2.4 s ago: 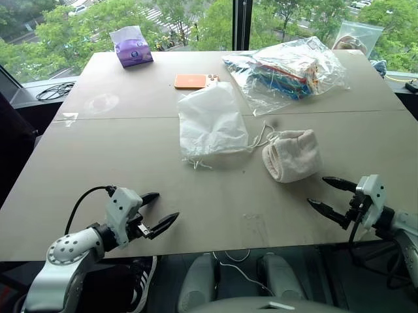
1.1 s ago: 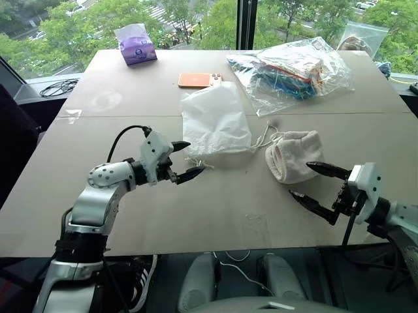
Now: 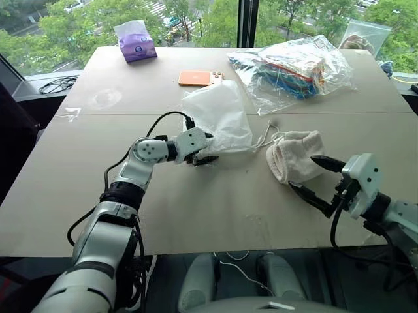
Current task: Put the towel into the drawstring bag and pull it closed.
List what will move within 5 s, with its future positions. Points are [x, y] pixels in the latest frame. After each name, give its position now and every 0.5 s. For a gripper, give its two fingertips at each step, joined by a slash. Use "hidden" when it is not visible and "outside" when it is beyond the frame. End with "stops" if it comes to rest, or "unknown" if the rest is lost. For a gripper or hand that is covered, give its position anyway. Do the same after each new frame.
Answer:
white drawstring bag: [216, 120] [217, 116] [220, 120] [221, 121] [220, 116] [216, 106] [208, 110] [210, 108] [217, 110] [226, 117] [223, 112]
folded beige towel: [296, 156] [296, 156] [296, 156] [296, 156] [296, 156] [290, 152] [280, 158] [278, 160] [250, 150] [234, 146] [237, 138]
left gripper: [214, 136]/[219, 157] [215, 140]/[219, 146] [217, 143]/[221, 151] [219, 144]/[222, 148] [215, 128]/[218, 131] [208, 108]/[211, 110] [199, 108]/[202, 110] [199, 104]/[202, 106] [208, 108]/[211, 111] [220, 114]/[223, 117] [225, 122]/[228, 125]
right gripper: [310, 157]/[289, 182] [312, 156]/[290, 181] [313, 156]/[291, 180] [314, 156]/[292, 180] [321, 152]/[296, 169] [307, 147]/[286, 156] [289, 153]/[276, 163] [286, 156]/[277, 164] [263, 148]/[254, 156] [250, 147]/[240, 155] [248, 142]/[243, 143]

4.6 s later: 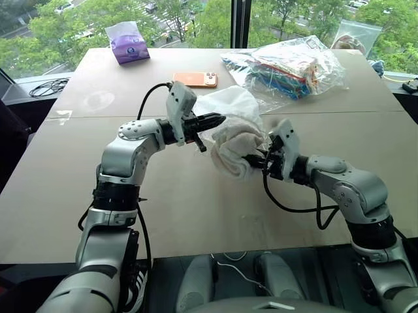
white drawstring bag: [227, 119] [222, 112] [218, 120] [210, 136] [208, 144] [217, 138] [226, 133] [230, 127] [231, 126] [240, 121] [235, 127]
folded beige towel: [237, 148] [238, 136] [238, 132] [231, 136] [226, 138] [230, 136] [235, 133] [237, 129] [238, 128] [246, 123] [238, 132]
left gripper: [223, 115]/[226, 117] [226, 124]/[230, 127] [234, 129]/[238, 132] [238, 127]/[242, 129] [241, 125]/[245, 128] [239, 120]/[243, 123] [237, 115]/[241, 118] [235, 109]/[239, 112] [236, 109]/[239, 112] [233, 111]/[236, 113] [224, 91]/[233, 102]
right gripper: [251, 149]/[242, 157] [250, 140]/[245, 141] [253, 136]/[248, 139] [243, 140]/[237, 145] [237, 142]/[231, 149] [243, 145]/[237, 150] [248, 149]/[243, 150] [267, 151]/[253, 155] [272, 143]/[263, 149] [298, 117]/[295, 121] [280, 132]/[274, 135]

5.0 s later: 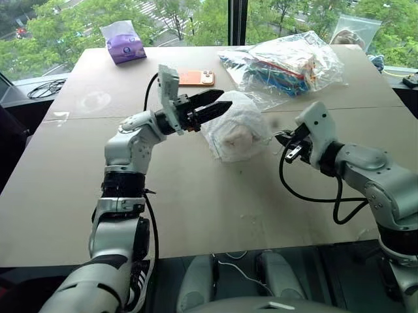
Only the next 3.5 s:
white drawstring bag: [235, 127] [237, 129] [237, 129] [237, 130] [238, 129] [228, 112] [210, 102] [215, 95]
folded beige towel: [238, 132] [241, 134] [242, 134] [242, 134] [244, 132] [229, 105] [211, 100] [215, 101]
left gripper: [224, 91]/[233, 102] [207, 148]/[218, 158] [206, 154]/[214, 161] [205, 161]/[211, 164] [200, 167]/[202, 168] [129, 107]/[133, 106] [65, 46]/[68, 46] [62, 57]/[65, 57]
right gripper: [280, 132]/[274, 135] [278, 130]/[272, 134] [283, 127]/[279, 131] [289, 124]/[285, 128] [297, 122]/[293, 125] [318, 97]/[314, 99] [336, 60]/[332, 63] [344, 67]/[340, 69]

